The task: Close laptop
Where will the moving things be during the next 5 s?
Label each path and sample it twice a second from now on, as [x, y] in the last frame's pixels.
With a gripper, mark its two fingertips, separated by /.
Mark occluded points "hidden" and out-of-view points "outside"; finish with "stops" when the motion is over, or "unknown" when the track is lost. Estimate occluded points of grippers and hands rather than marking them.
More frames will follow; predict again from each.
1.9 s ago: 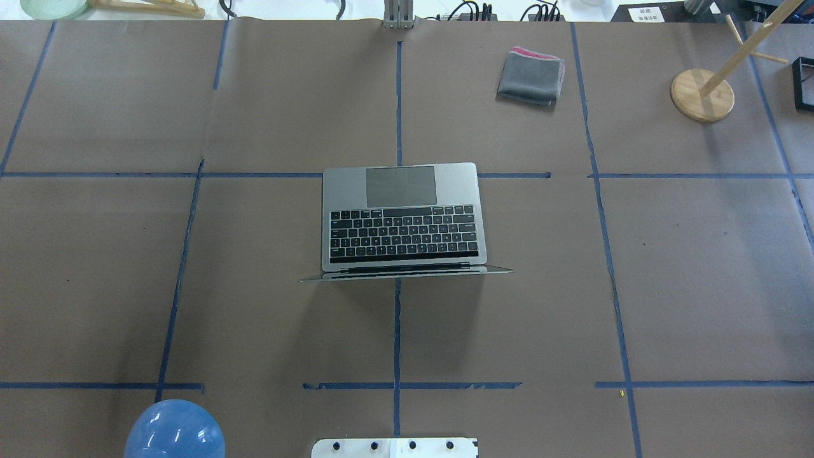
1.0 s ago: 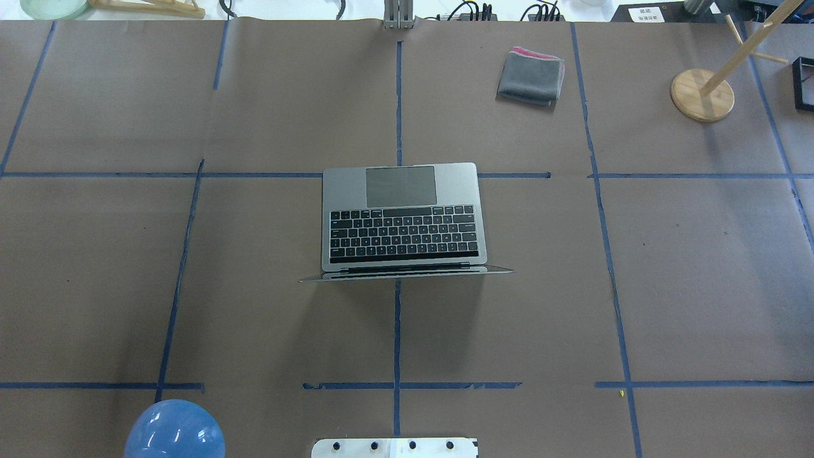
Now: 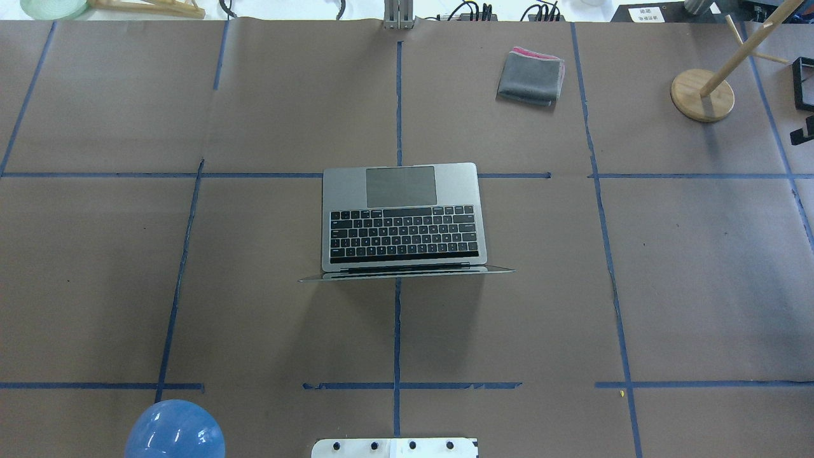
robot's left gripper: outside outside/[23, 154] [68, 183]/[106, 186] [145, 238]/[181, 234] [191, 265]/[217, 262] [237, 287]/[237, 287] [283, 305]/[283, 305] [306, 301]/[307, 301] [309, 301]/[309, 301] [309, 301]/[309, 301] [306, 294]/[306, 294]
robot's right gripper: [796, 140]/outside [712, 157]/[756, 164] [641, 194]/[685, 205] [605, 236]/[650, 249] [565, 286]/[600, 293] [555, 316]/[557, 316] [527, 321]/[527, 321] [509, 309]/[509, 309] [507, 302]/[507, 302] [507, 280]/[507, 280] [509, 259]/[509, 259]

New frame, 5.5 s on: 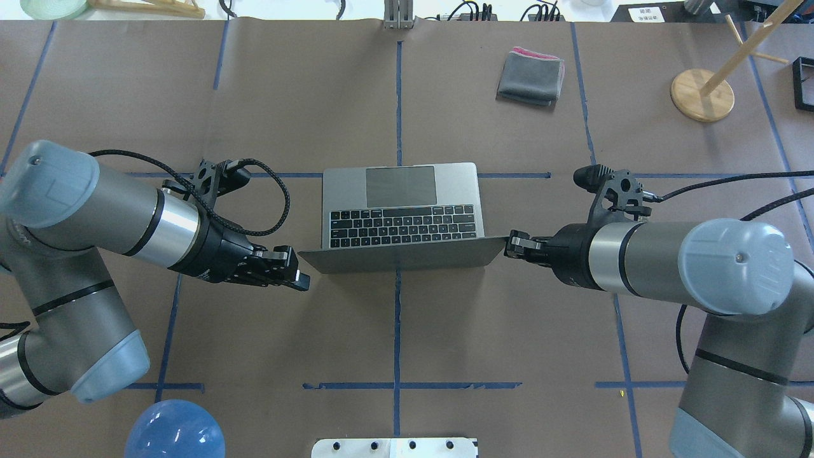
robot's left gripper: [312, 268]/[313, 268] [321, 236]/[322, 236] [326, 207]/[326, 207] [321, 187]/[322, 186] [322, 172]/[323, 172] [325, 174]/[325, 173] [324, 175]/[325, 175] [261, 162]/[293, 156] [127, 133]/[179, 141] outside outside
robot's right gripper: [499, 236]/[499, 236] [498, 213]/[498, 213] [497, 197]/[497, 197] [493, 180]/[493, 180] [486, 167]/[486, 167] [481, 166]/[481, 166] [479, 163]/[480, 164] [510, 145]/[538, 152] [619, 121]/[670, 121] [791, 135]/outside outside

